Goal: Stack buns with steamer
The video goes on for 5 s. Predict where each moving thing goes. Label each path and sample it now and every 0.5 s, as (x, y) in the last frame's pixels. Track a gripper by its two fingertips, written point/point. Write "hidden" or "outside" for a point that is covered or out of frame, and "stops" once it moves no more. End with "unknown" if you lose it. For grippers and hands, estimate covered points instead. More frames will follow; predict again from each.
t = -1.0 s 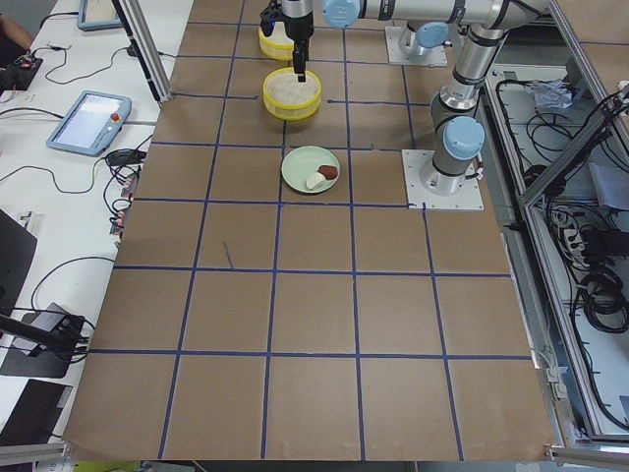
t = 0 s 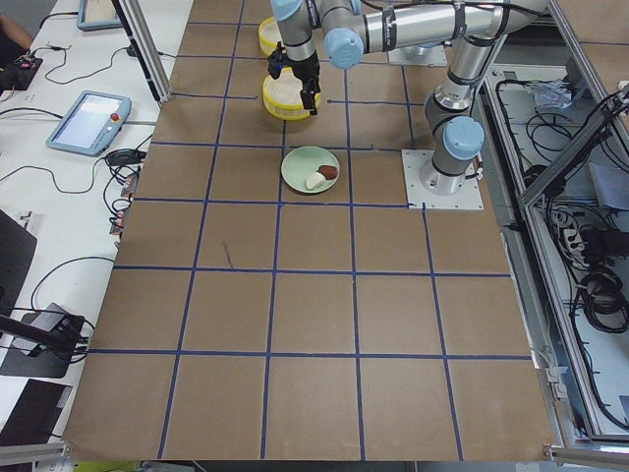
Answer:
white bun: (314, 180) (314, 180) (314, 180) (314, 180) (305, 156) (291, 122) (280, 96) (280, 97) (280, 97) hidden hidden
yellow steamer tier: (285, 37) (285, 37) (285, 37) (285, 37) (285, 36) (284, 35) (283, 33) (277, 33) (272, 33) (272, 41) (278, 56)
right gripper: (313, 115)/(311, 106) (313, 163)/(311, 152) (312, 181)/(310, 171) (310, 180)/(308, 173) (302, 157)/(301, 150) (292, 124)/(291, 117) (284, 99)/(283, 91) (284, 100)/(283, 91) (284, 101)/(283, 91) (292, 117)/(291, 107) (307, 148)/(308, 139)
left gripper: outside outside outside (286, 19)/(286, 14) (285, 19)/(285, 14) (284, 19)/(284, 15) (282, 19)/(282, 16) (279, 18)/(279, 15) (277, 18)/(277, 15) (279, 25)/(279, 22) (287, 39)/(286, 36)

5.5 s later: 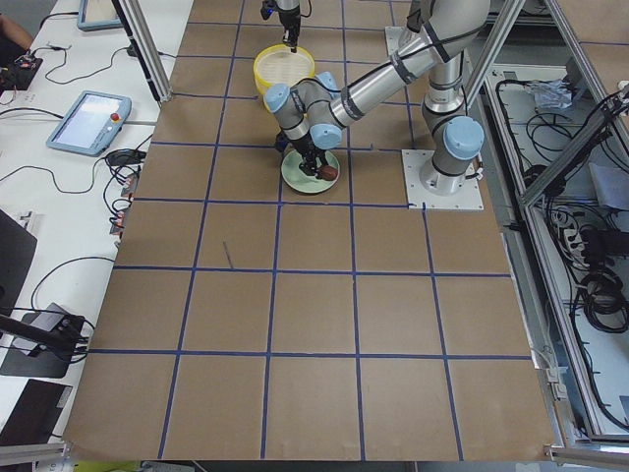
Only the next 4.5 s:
brown bun: (327, 172) hidden hidden hidden (290, 49) hidden hidden hidden hidden (285, 64)
right gripper: (321, 177)/(323, 169) (313, 156)/(314, 148) (304, 136)/(304, 128) (296, 106)/(298, 99) (289, 68)/(294, 64) (285, 56)/(293, 54) (282, 62)/(292, 60) (290, 105)/(292, 99) (297, 103)/(295, 97) (302, 80)/(300, 74)

